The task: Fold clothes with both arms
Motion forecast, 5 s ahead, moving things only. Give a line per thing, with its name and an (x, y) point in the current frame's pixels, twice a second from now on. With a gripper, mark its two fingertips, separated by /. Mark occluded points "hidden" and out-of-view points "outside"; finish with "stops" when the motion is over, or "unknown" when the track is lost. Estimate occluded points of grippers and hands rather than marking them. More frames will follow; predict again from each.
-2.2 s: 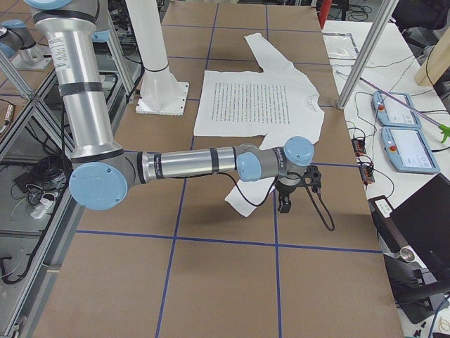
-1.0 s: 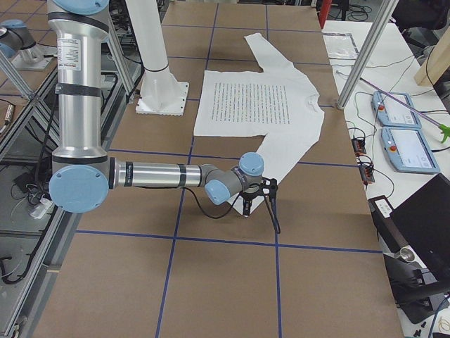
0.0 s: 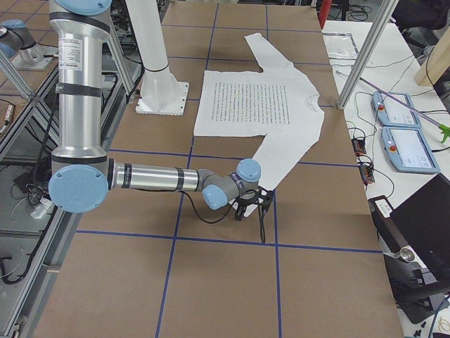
white long-sleeved shirt: (264, 110) (264, 110) (264, 109) (264, 108) (264, 106) (264, 100) stops
robot's left gripper: outside outside outside outside outside outside outside outside outside (257, 0)/(254, 4) (257, 18)/(256, 21)
robot's right gripper: (246, 203)/(240, 217) (246, 206)/(241, 217) (244, 207)/(244, 208) (250, 181)/(250, 181) (268, 125)/(268, 125) (284, 76)/(284, 76) (271, 64)/(271, 64) (265, 60)/(265, 60) (265, 58)/(264, 61) (269, 50)/(263, 61) (277, 55)/(269, 68)

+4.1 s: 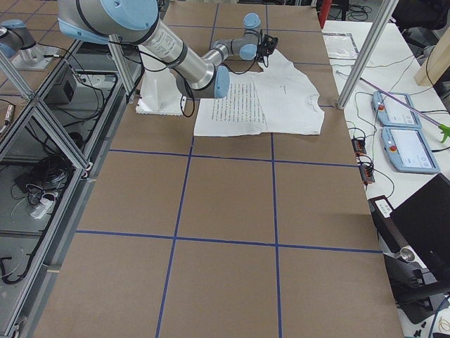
robot's left gripper: outside (257, 2)/(254, 6) (257, 20)/(255, 24) (256, 30)/(255, 34) (255, 34)/(254, 37) (255, 36)/(254, 37) (258, 36)/(258, 36) (264, 36)/(264, 36) (261, 62)/(261, 62) (268, 93)/(268, 94) (266, 105)/(267, 105)
robot's right gripper: (266, 58)/(264, 62) (271, 49)/(264, 61) (278, 56)/(270, 69) (280, 64)/(271, 77) (279, 65)/(271, 78) (279, 65)/(271, 78) (281, 78)/(272, 92) (284, 123)/(278, 141) (279, 149)/(275, 169) (276, 151)/(273, 172) (272, 155)/(269, 175)

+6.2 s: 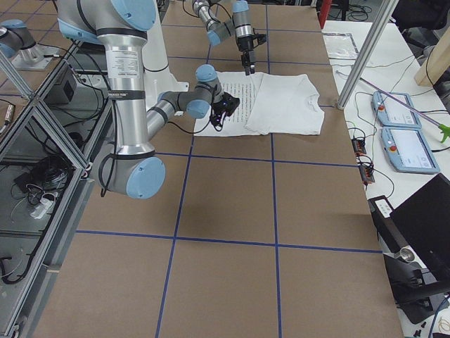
white long-sleeved shirt: (262, 104) (262, 104) (262, 104) (262, 104) (262, 104) (262, 104) (262, 104) (262, 103) (262, 103) (259, 102) (252, 101)
robot's left gripper: (248, 77)/(253, 75) (250, 75)/(254, 74) (250, 75)/(254, 74) (250, 76)/(254, 75) (246, 74)/(251, 74) (220, 72)/(224, 77) (207, 72)/(210, 77) (204, 71)/(207, 76) (204, 73)/(205, 74) (199, 72)/(199, 72) (192, 65)/(192, 65)
robot's right gripper: (232, 114)/(222, 127) (207, 118)/(197, 129) (202, 126)/(192, 135) (199, 131)/(195, 134) (195, 129)/(195, 130) (197, 126)/(197, 127) (198, 125)/(198, 125) (198, 125)/(198, 125) (198, 125)/(198, 125) (194, 122)/(194, 122) (186, 115)/(186, 116)

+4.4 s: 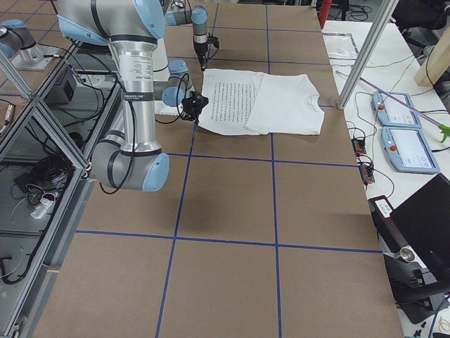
white long-sleeved shirt: (262, 103) (252, 102) (257, 102) (265, 102) (273, 102) (276, 103) (278, 103) (280, 102) (282, 101) stops
robot's left gripper: (203, 72)/(203, 72) (190, 68)/(190, 68) (208, 55)/(208, 55) (243, 60)/(243, 60) (270, 62)/(270, 62) (281, 66)/(281, 66) (287, 70)/(287, 70) (291, 68)/(291, 68) (294, 64)/(294, 64) (293, 60)/(293, 60) (291, 60)/(291, 60)
robot's right gripper: (197, 123)/(197, 124) (185, 118)/(184, 119) (204, 111)/(203, 111) (249, 114)/(248, 114) (281, 122)/(280, 122) (296, 130)/(296, 130) (300, 132)/(300, 133) (302, 131)/(301, 131) (305, 124)/(305, 124) (311, 117)/(311, 117) (309, 122)/(309, 123)

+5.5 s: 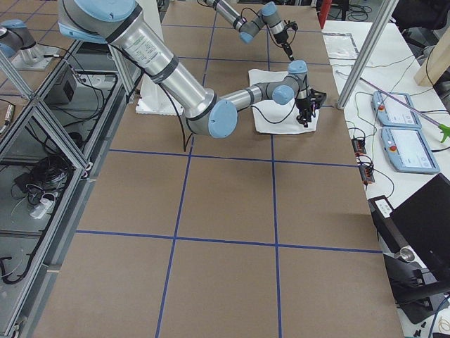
white long-sleeved shirt: (284, 101) (284, 101) (284, 101) (284, 101) (274, 106) (263, 112) (252, 118) (238, 122) (225, 126) stops
robot's left gripper: (291, 60)/(292, 61) (291, 60)/(293, 61) (291, 59)/(293, 61) (291, 59)/(293, 61) (291, 59)/(292, 61) (291, 59)/(293, 61) (291, 59)/(292, 60) (275, 61)/(278, 60) (236, 73)/(240, 74) (224, 85)/(228, 87) (226, 89)/(230, 91)
robot's right gripper: (309, 123)/(306, 127) (308, 114)/(302, 124) (280, 114)/(271, 125) (266, 122)/(257, 133) (264, 126)/(260, 131) (253, 121)/(253, 121) (207, 115)/(206, 116) (174, 109)/(168, 113) (224, 90)/(211, 100) (251, 93)/(238, 105) (253, 96)/(239, 107)

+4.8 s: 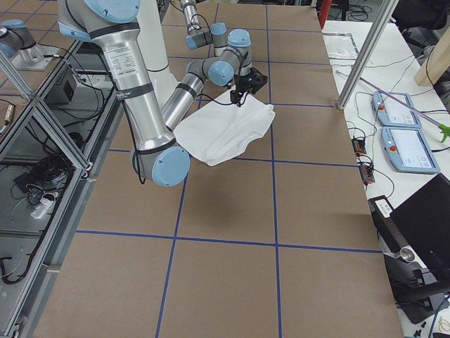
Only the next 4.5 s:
white long-sleeved shirt: (223, 126) (225, 124) (227, 122) (238, 117) (252, 112) (266, 106) stops
robot's left gripper: (225, 88)/(229, 90) (228, 90)/(231, 91) (237, 88)/(237, 88) (267, 84)/(268, 84) (294, 84)/(295, 84) (301, 83)/(302, 83) (290, 74)/(293, 75) (285, 70)/(288, 71) stops
robot's right gripper: (252, 95)/(239, 106) (253, 97)/(240, 108) (253, 98)/(240, 109) (253, 99)/(239, 110) (251, 99)/(238, 110) (248, 97)/(236, 109) (242, 99)/(233, 110) (236, 104)/(234, 115) (231, 109)/(231, 118) (230, 119)/(232, 127)

